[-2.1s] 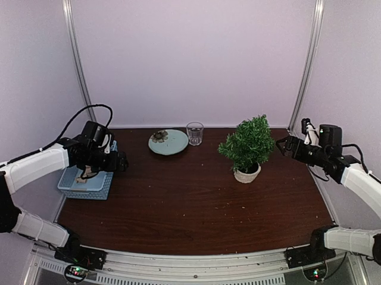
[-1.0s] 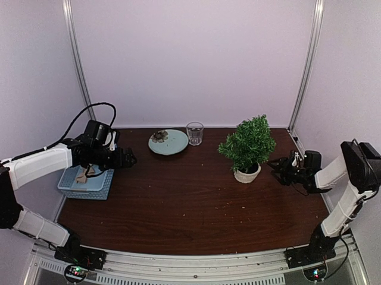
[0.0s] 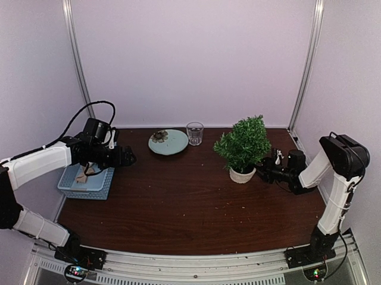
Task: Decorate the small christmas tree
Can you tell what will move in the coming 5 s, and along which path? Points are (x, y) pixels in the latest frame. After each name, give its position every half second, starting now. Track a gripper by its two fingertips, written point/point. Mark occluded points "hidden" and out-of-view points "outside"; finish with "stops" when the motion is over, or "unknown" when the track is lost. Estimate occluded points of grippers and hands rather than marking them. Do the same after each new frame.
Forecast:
small potted green tree: (243, 148) (223, 148) (206, 149) (199, 151) stops
wire string lights with white battery box: hidden hidden hidden (93, 160) (93, 160) (93, 160) (93, 160) (93, 160) (93, 160) (93, 155) (93, 144)
robot's left gripper: (116, 163)/(135, 159) (102, 164)/(121, 156) (88, 167)/(107, 157) (78, 163)/(94, 152) (92, 152)/(102, 145) (89, 153)/(101, 146) (90, 146)/(105, 147) (88, 148)/(99, 159) (90, 151)/(97, 160) (93, 148)/(93, 148) (78, 100)/(78, 100)
robot's right gripper: (251, 163)/(252, 168) (231, 165)/(233, 169) (214, 166)/(216, 170) (220, 164)/(223, 171) (232, 152)/(236, 160) (236, 150)/(241, 157) (236, 146)/(241, 152) (235, 142)/(238, 149) (237, 137)/(239, 145) (238, 136)/(240, 143) (244, 119)/(249, 124)

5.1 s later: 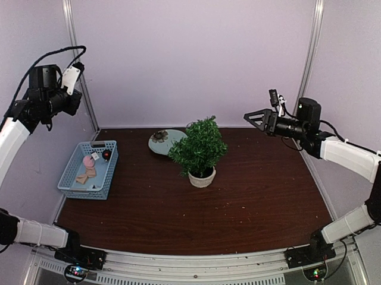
wire string lights with white battery box: (93, 142) (93, 133) (102, 138) (97, 147) (92, 147) (99, 121) (106, 97) (111, 89) (126, 84) (128, 86) (138, 89)
small dark berry sprig: hidden hidden hidden (75, 155) (98, 167) stops
robot's left gripper: (77, 95)/(77, 95) (79, 79)/(79, 79) (81, 112)/(81, 112) (75, 125)/(75, 125) (77, 116)/(77, 116) (83, 76)/(83, 76) (91, 57)/(91, 57) (100, 50)/(100, 50) (111, 41)/(111, 41) (113, 40)/(113, 40) (124, 40)/(124, 40)
robot's right gripper: (245, 117)/(250, 121) (243, 119)/(250, 122) (239, 117)/(247, 119) (240, 118)/(248, 120) (233, 119)/(239, 120) (229, 115)/(235, 116) (210, 127)/(215, 123) (182, 149)/(188, 141) (166, 151)/(174, 145) (154, 138)/(161, 137) (155, 130)/(155, 130)

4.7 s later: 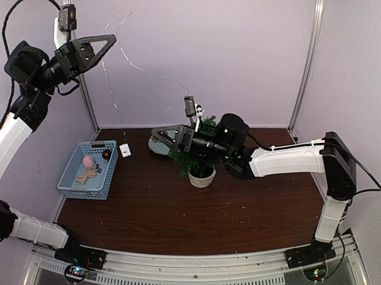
wire string lights with white battery box: (137, 86) (139, 92) (140, 92) (146, 97) (146, 95) (162, 114) (174, 130) (186, 146) (197, 160) (210, 156) (217, 156)
robot's left gripper: (116, 38)/(116, 38) (124, 40)/(124, 40) (131, 40)/(131, 40) (131, 40)/(131, 40) (129, 44)/(129, 44) (133, 73)/(133, 73) (141, 102)/(141, 102) (151, 148)/(151, 148) (160, 166)/(160, 166) (155, 176)/(155, 176) (157, 184)/(157, 184)
robot's right gripper: (153, 131)/(159, 131) (154, 129)/(156, 130) (154, 127)/(157, 128) (152, 122)/(155, 123) (158, 122)/(158, 122) (203, 114)/(203, 114) (235, 143)/(235, 143) (227, 163)/(227, 163) (231, 156)/(231, 156) (259, 145)/(259, 145) (277, 132)/(277, 132)

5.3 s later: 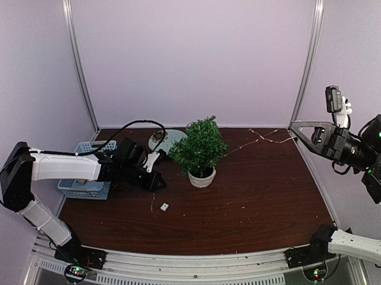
wire string lights with white battery box: (220, 156) (210, 167) (202, 168) (198, 171) (196, 171) (194, 166) (192, 160) (192, 156) (192, 153) (198, 150) (203, 149)
robot's left gripper: (165, 186)/(166, 186) (153, 153)/(161, 167) (199, 170)/(196, 196) (219, 175)/(214, 193) (221, 179)/(219, 186) (222, 178)/(222, 178) (214, 138)/(214, 138) (219, 128)/(219, 128) (217, 126)/(217, 126) (186, 108)/(186, 108) (186, 106)/(186, 106)
robot's right gripper: (289, 125)/(289, 125) (263, 145)/(263, 145) (250, 155)/(250, 155) (238, 164)/(238, 164) (236, 167)/(236, 167) (235, 168)/(235, 168) (247, 165)/(248, 163) (214, 172)/(217, 166) (200, 159)/(200, 159) (241, 135)/(241, 135) (245, 130)/(245, 130)

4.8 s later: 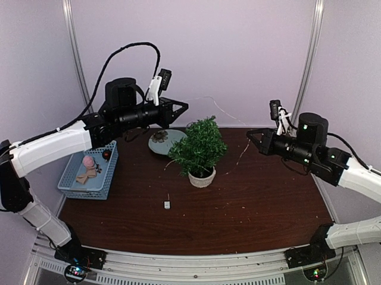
wire string lights with white battery box: (205, 148) (201, 150) (198, 154) (198, 154) (196, 158) stops
robot's left gripper: (187, 106)/(187, 106) (187, 111)/(187, 111) (185, 120)/(185, 120) (179, 126)/(179, 126) (184, 147)/(184, 147) (174, 139)/(182, 142) (174, 125)/(177, 126) (181, 137)/(182, 137) (184, 139)/(184, 139) (177, 135)/(180, 137) (180, 132)/(182, 134)
robot's right gripper: (248, 133)/(248, 133) (240, 130)/(240, 130) (234, 137)/(234, 137) (233, 137)/(233, 137) (231, 143)/(231, 143) (230, 144)/(230, 144) stops

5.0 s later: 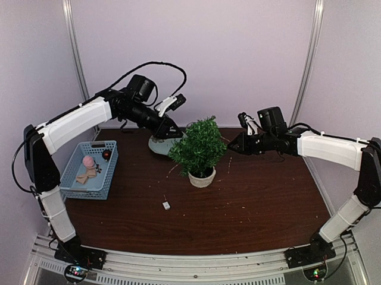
robot's left gripper: (180, 134)/(182, 136) (184, 138)/(184, 139) (184, 135)/(184, 135) (184, 130)/(184, 130) (191, 146)/(191, 146) (190, 148)/(191, 149) (163, 137)/(171, 144) (167, 164)/(174, 175) (174, 170)/(174, 171) (167, 159)/(167, 159) (165, 142)/(165, 142)
robot's right gripper: (229, 147)/(229, 147) (229, 147)/(229, 147) (228, 146)/(228, 146) (228, 146)/(228, 146) (228, 147)/(228, 147) (225, 151)/(225, 151) (224, 152)/(228, 153) (224, 150)/(233, 151) (227, 141)/(237, 142) (232, 137)/(240, 137) (220, 159)/(225, 156)

